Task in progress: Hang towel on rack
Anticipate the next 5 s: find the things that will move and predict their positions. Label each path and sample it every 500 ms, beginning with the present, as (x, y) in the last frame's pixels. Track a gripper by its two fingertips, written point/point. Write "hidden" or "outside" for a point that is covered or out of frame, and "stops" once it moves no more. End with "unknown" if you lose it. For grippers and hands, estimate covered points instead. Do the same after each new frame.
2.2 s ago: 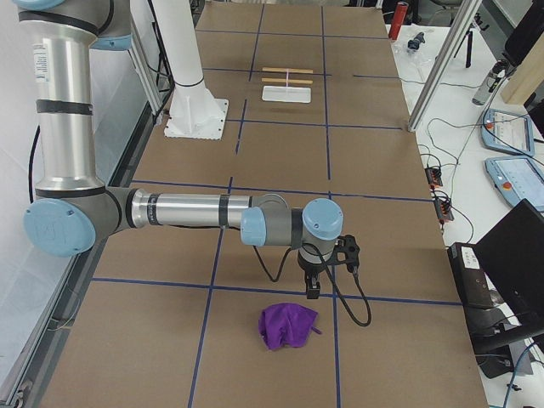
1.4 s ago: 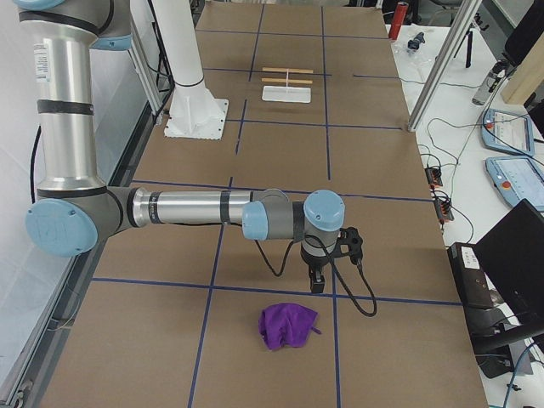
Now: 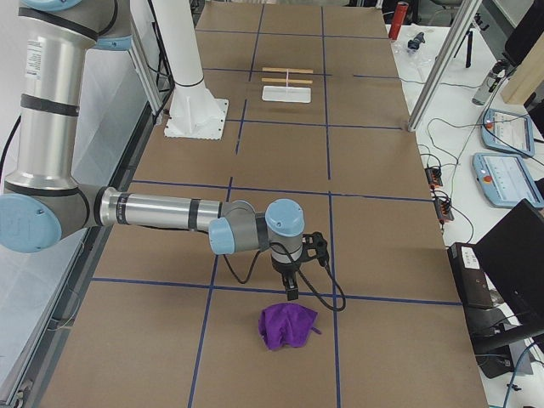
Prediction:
purple towel: (287, 326) (287, 326) (287, 326) (287, 326) (287, 326) (295, 312) (305, 295) (314, 270) (321, 225) (328, 181) (332, 143)
robot's left gripper: outside outside outside outside outside outside outside outside outside (331, 1)/(327, 4) (326, 30)/(321, 32)
robot's right gripper: (284, 268)/(291, 295) (269, 292)/(279, 315) (267, 299)/(275, 315) (267, 309)/(272, 316) (265, 308)/(271, 318) (268, 312)/(269, 313) (285, 294)/(286, 295) (324, 250)/(325, 250) (351, 187)/(351, 187) (341, 145)/(341, 146) (330, 123)/(331, 124)

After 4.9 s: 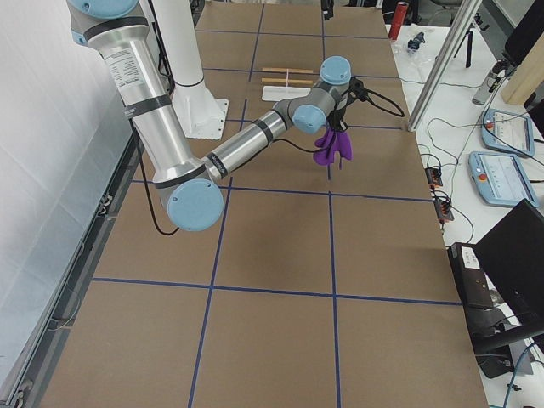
purple towel: (333, 146) (326, 132) (315, 113) (307, 100) (305, 94) (302, 89) (302, 89) (301, 88) (299, 86) (298, 85) (297, 90)
robot's left gripper: (328, 21)/(324, 24) (316, 50)/(313, 49) (313, 59)/(312, 56) (308, 64)/(306, 60) (301, 68)/(300, 65) (300, 69)/(298, 64) (309, 65)/(314, 62) (309, 67)/(315, 66) (302, 73)/(308, 72) (303, 74)/(304, 74) (302, 73)/(302, 73)
robot's right gripper: (332, 127)/(332, 128) (325, 113)/(326, 113) (311, 93)/(311, 93) (302, 79)/(303, 80) (301, 71)/(302, 72) (296, 68)/(297, 69) (297, 69)/(298, 70) (297, 66)/(298, 67) stops

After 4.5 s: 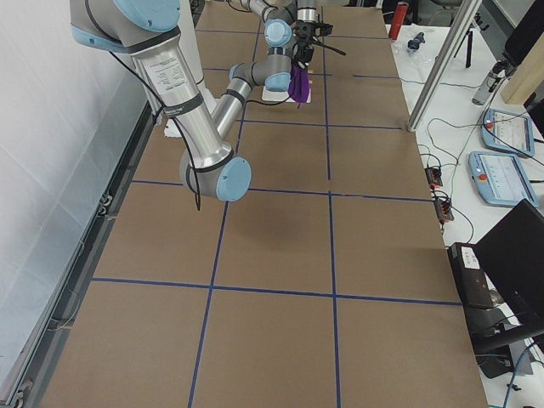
purple towel: (298, 84) (297, 90) (296, 95) (295, 97) (297, 92) (299, 84) (301, 76) (303, 78) (304, 82) stops
robot's left gripper: (302, 74)/(304, 74) (302, 73)/(302, 73) (303, 73)/(303, 73) (303, 72)/(303, 72) (308, 60)/(308, 60) (308, 54)/(308, 54) (305, 55)/(305, 55) (305, 53)/(305, 55) (312, 35)/(307, 41) (319, 3)/(312, 12) outside
robot's right gripper: (297, 63)/(297, 64) (297, 64)/(297, 65) (294, 64)/(297, 67) (284, 68)/(295, 83) (293, 93)/(302, 109) (306, 119)/(314, 134) (310, 135)/(320, 150) (315, 145)/(325, 162) (322, 186)/(336, 206) (323, 235)/(336, 261) (313, 257)/(320, 288)

